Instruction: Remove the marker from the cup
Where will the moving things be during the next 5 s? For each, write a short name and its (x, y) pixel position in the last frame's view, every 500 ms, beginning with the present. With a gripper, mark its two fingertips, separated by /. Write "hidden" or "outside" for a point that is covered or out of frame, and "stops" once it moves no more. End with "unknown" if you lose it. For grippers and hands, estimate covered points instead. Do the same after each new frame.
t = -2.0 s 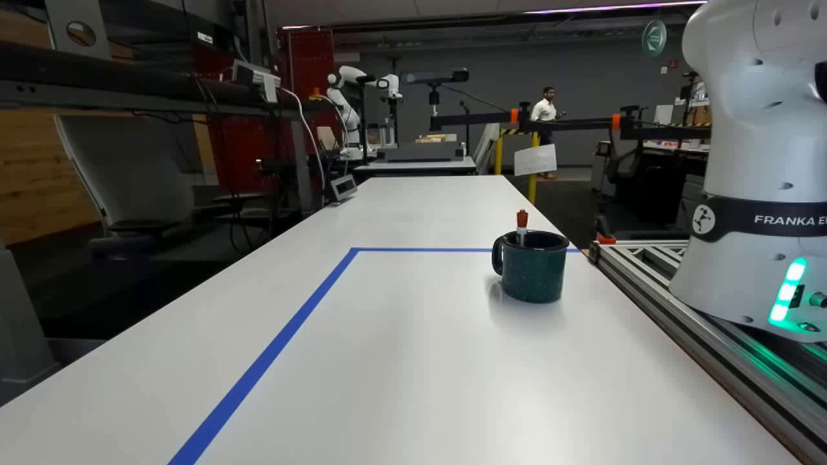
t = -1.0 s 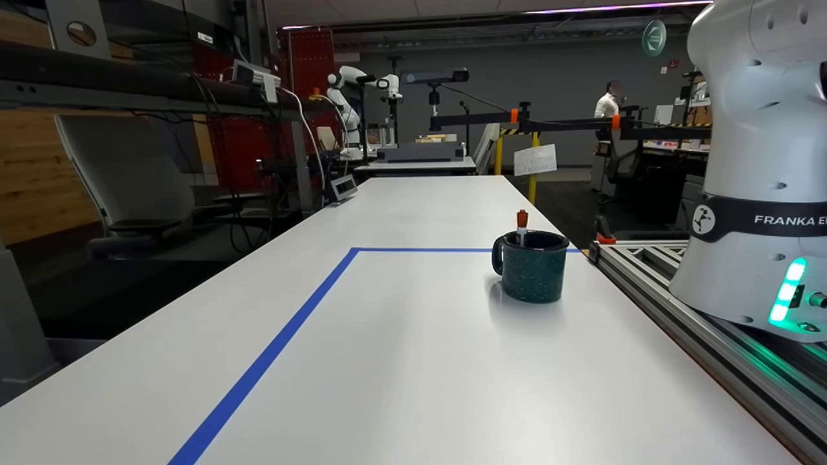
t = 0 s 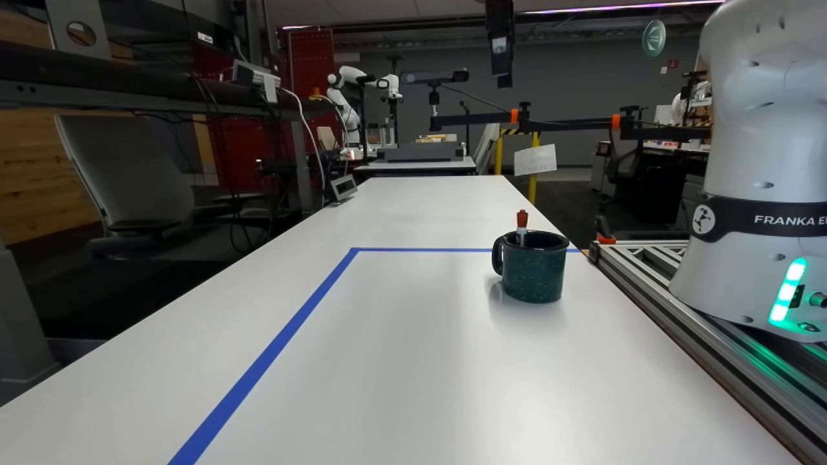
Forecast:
gripper: (504, 89)/(501, 78) (489, 123)/(486, 117) (488, 137)/(487, 138) (511, 147)/(515, 152) (526, 154)/(534, 159) (513, 173)/(523, 182) (515, 187)/(527, 198) (520, 198)/(534, 211) (520, 209)/(535, 225) (520, 223)/(531, 236) (518, 227)/(526, 239)

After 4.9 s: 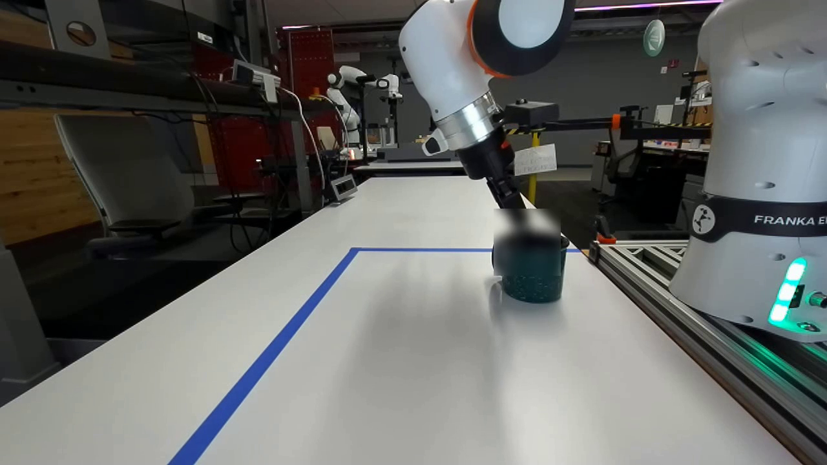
red-capped white marker: (521, 247) (519, 246) (520, 234) (512, 198) (453, 176) (396, 181) (390, 206) (406, 236) (420, 249) (430, 255) (437, 251)
gripper: (519, 227)/(527, 239) (518, 232)/(521, 237) (515, 225)/(518, 229) (522, 175)/(525, 180) (457, 152)/(457, 154) (407, 169)/(403, 170) (398, 193)/(396, 194) (418, 227)/(417, 229) (427, 236)/(428, 239) (436, 243)/(437, 247) (442, 239)/(444, 242)

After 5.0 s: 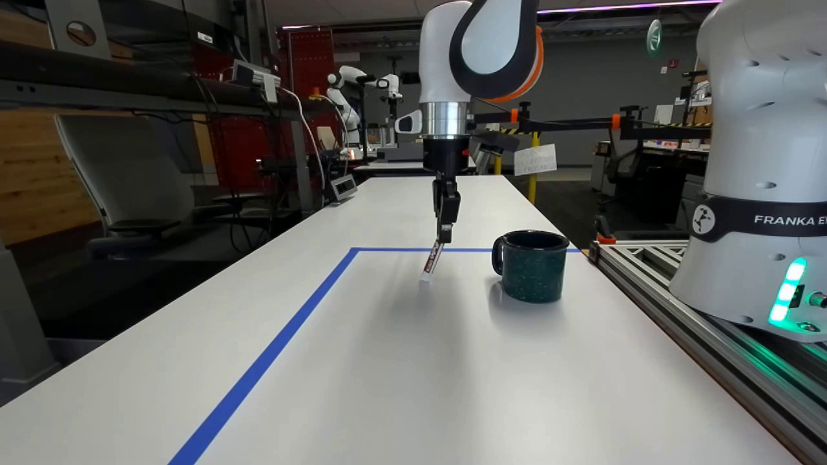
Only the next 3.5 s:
red-capped white marker: (437, 251) (440, 247) (441, 247) (444, 277) (438, 297) (433, 310) (431, 318) (430, 321)
gripper: (442, 239)/(444, 242) (446, 235)/(448, 239) (446, 235)/(449, 239) (446, 232)/(453, 246) (452, 222)/(458, 241) (470, 190)/(477, 204) (465, 173)/(470, 177) (462, 168)/(467, 171)

